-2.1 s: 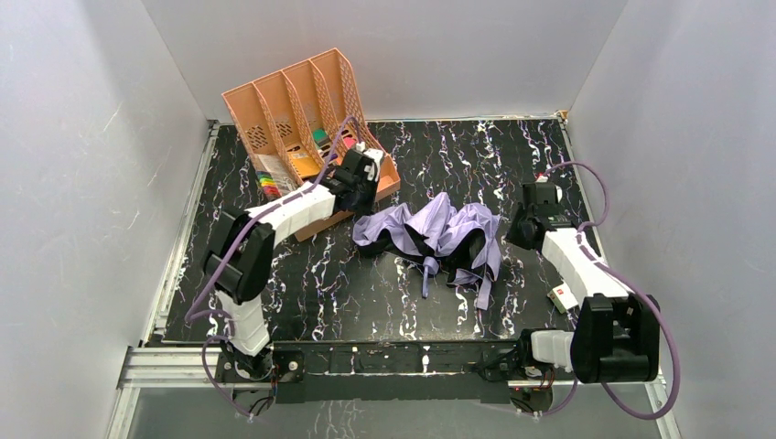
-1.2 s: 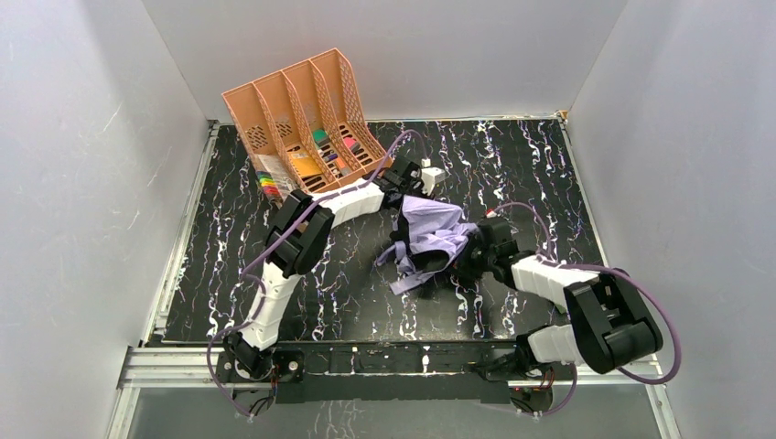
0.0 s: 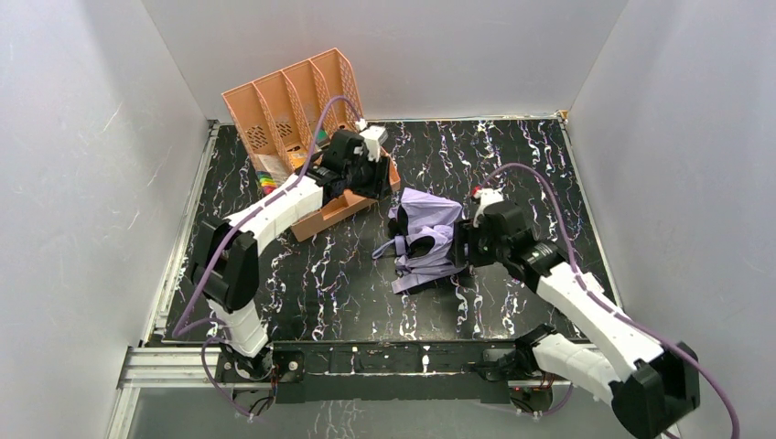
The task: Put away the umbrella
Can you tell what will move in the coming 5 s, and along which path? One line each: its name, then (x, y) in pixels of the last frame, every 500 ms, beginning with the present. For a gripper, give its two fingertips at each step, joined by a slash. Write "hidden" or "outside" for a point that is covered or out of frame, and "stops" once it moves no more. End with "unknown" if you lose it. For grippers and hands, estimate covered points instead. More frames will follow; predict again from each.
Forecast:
lavender folding umbrella: (429, 238) (429, 238) (421, 222) (418, 216) (418, 216) (418, 217) (413, 228) (406, 242) stops
robot's left gripper: (378, 188)/(391, 192) (356, 218)/(372, 220) (359, 246)/(377, 247) (357, 239)/(387, 239) (367, 237)/(395, 241) (383, 239)/(397, 244) (387, 262)/(388, 263) (376, 266)/(382, 268) (375, 265)/(376, 266) (397, 242)/(398, 243) (417, 197)/(419, 198)
robot's right gripper: (447, 254)/(469, 251) (426, 242)/(445, 228) (417, 216)/(417, 216) (425, 212)/(425, 212) (425, 213)/(425, 213) (424, 213)/(424, 213) (418, 224)/(418, 224) (411, 238)/(412, 238) stops

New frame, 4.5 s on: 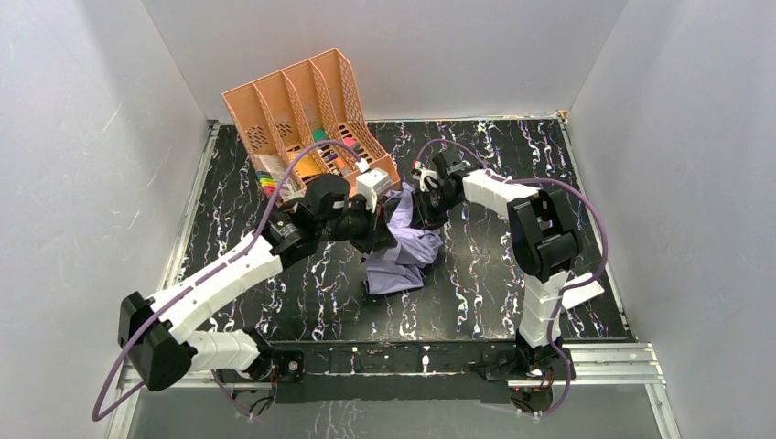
lavender folding umbrella: (403, 244) (403, 241) (405, 237) (406, 232) (397, 222) (394, 224) (394, 219) (403, 218) (410, 230) (411, 241) (411, 237)
robot's left gripper: (397, 242)/(398, 243) (418, 197)/(419, 197) (411, 161)/(412, 161) (406, 165)/(407, 165) (416, 180)/(417, 180) (416, 181)/(417, 181) (414, 180)/(417, 181) (375, 164)/(400, 168) (370, 213)/(395, 218) (374, 247)/(397, 259) (384, 260)/(400, 269)
robot's right gripper: (410, 236)/(413, 235) (408, 236)/(412, 236) (420, 228)/(433, 226) (436, 222)/(458, 216) (416, 216)/(435, 204) (393, 208)/(420, 202) (400, 214)/(418, 211) (421, 216)/(427, 215) (424, 240)/(426, 239) (423, 246)/(425, 246) (419, 234)/(421, 234)

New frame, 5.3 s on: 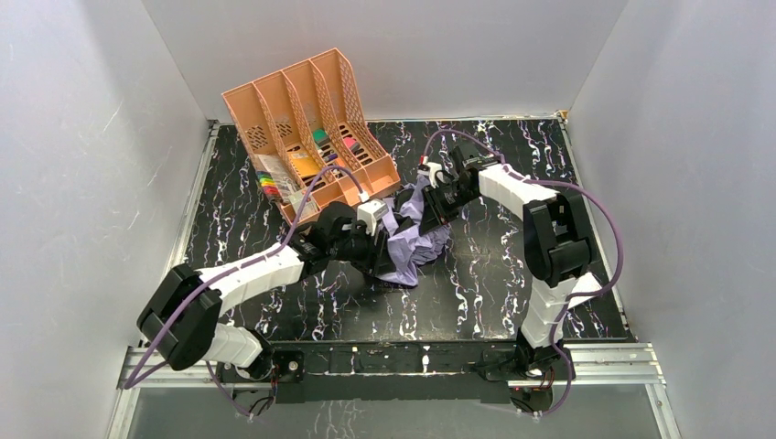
lavender folding umbrella: (412, 234) (413, 230) (415, 224) (413, 232) (410, 234) (406, 238) (404, 238) (400, 232) (397, 234) (405, 242) (405, 249)
robot's left gripper: (387, 263)/(396, 268) (396, 252)/(397, 253) (418, 255)/(419, 256) (400, 305)/(401, 306) (384, 303)/(405, 317) (392, 283)/(406, 291) (401, 276)/(402, 276) (404, 274)/(405, 275) (397, 289)/(398, 290) (420, 323)/(421, 323) (404, 313)/(419, 327)
robot's right gripper: (419, 232)/(421, 231) (422, 229)/(424, 229) (421, 220)/(424, 219) (418, 219)/(426, 217) (422, 215)/(435, 209) (418, 239)/(433, 232) (413, 243)/(418, 241) (409, 247)/(413, 247) (415, 253)/(424, 252) (429, 232)/(443, 228) (436, 229)/(450, 226)

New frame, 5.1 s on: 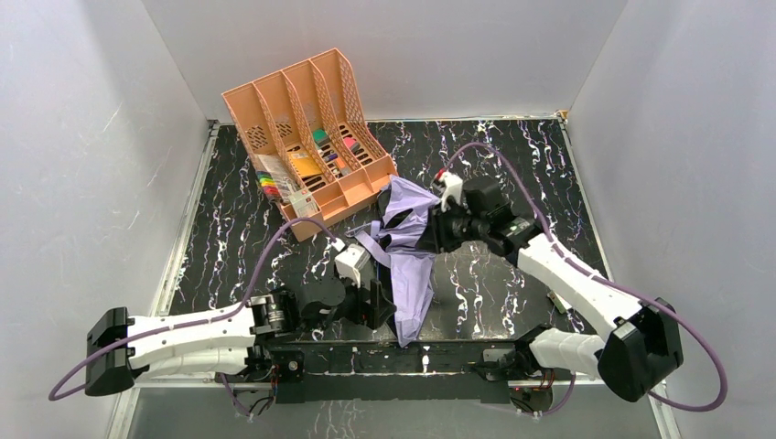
robot's left gripper: (373, 292)/(396, 304) (356, 235)/(384, 235) (368, 225)/(395, 226) (387, 231)/(406, 232) (400, 235)/(402, 235) (401, 220)/(402, 220) (406, 195)/(407, 195) (410, 181)/(412, 182) (410, 181)/(412, 181) (409, 180)/(411, 180) (375, 194)/(402, 203)
robot's right gripper: (416, 245)/(420, 243) (407, 302)/(409, 301) (414, 309)/(415, 309) (413, 308)/(414, 308) (412, 307)/(414, 307) (408, 279)/(426, 273) (431, 242)/(448, 239) (423, 238)/(443, 232) (418, 192)/(435, 181) (412, 188)/(415, 185) (423, 172)/(423, 172)

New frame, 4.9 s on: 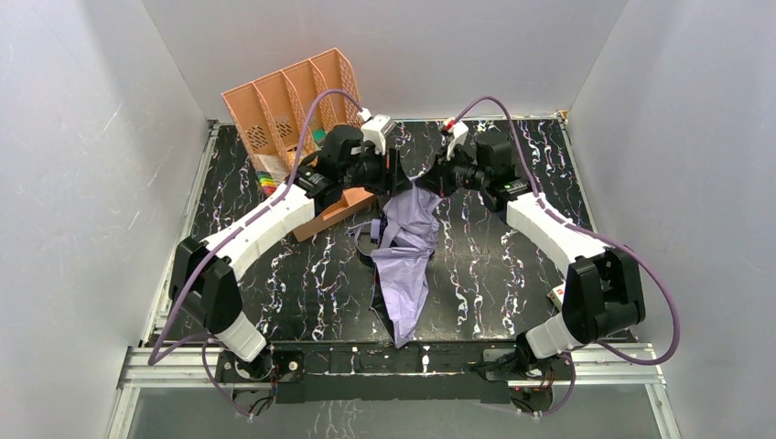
robot's left gripper: (398, 180)/(411, 185) (376, 200)/(401, 208) (386, 219)/(405, 226) (395, 236)/(406, 241) (396, 239)/(397, 239) (396, 209)/(397, 209) (404, 232)/(405, 232) (400, 279)/(401, 279) (414, 306)/(415, 307) (409, 359)/(412, 361) (405, 366)/(407, 366)
robot's right gripper: (416, 180)/(416, 180) (423, 177)/(423, 177) (422, 178)/(422, 178) (422, 178)/(422, 178) (422, 177)/(422, 177) (423, 177)/(423, 177) (420, 178)/(420, 178) (421, 186)/(428, 184) (425, 182)/(434, 179) (416, 201)/(425, 198) (398, 267)/(402, 265)

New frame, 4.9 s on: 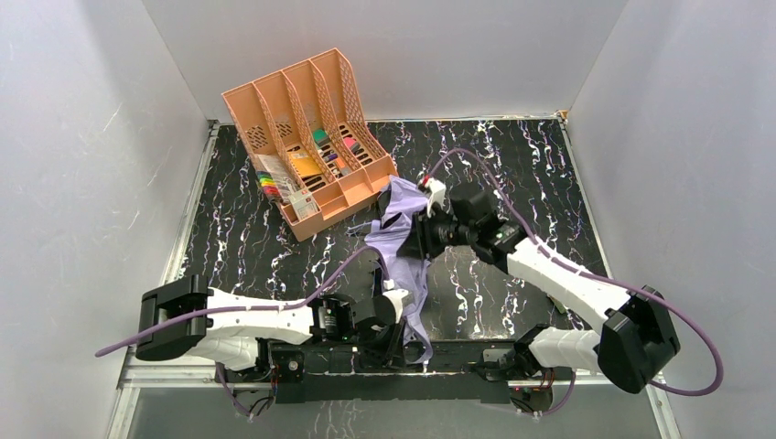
lavender folding umbrella: (403, 258) (405, 259) (406, 260) (401, 246) (399, 240) (399, 238) (398, 238) (398, 238) (397, 242) (396, 245) (395, 249)
robot's left gripper: (403, 365)/(406, 366) (403, 352)/(405, 353) (387, 321)/(405, 330) (386, 316)/(410, 326) (404, 302)/(435, 313) (411, 305)/(436, 317) (417, 316)/(421, 319) (415, 318)/(416, 319) (391, 326)/(392, 327) (380, 340)/(381, 341) (379, 343)/(380, 344)
robot's right gripper: (397, 251)/(403, 248) (399, 279)/(403, 277) (401, 292)/(406, 291) (392, 266)/(398, 266) (397, 254)/(403, 254) (397, 254)/(404, 254) (397, 253)/(404, 254) (391, 246)/(408, 244) (390, 230)/(404, 226) (386, 246)/(396, 244) (388, 257)/(400, 256)

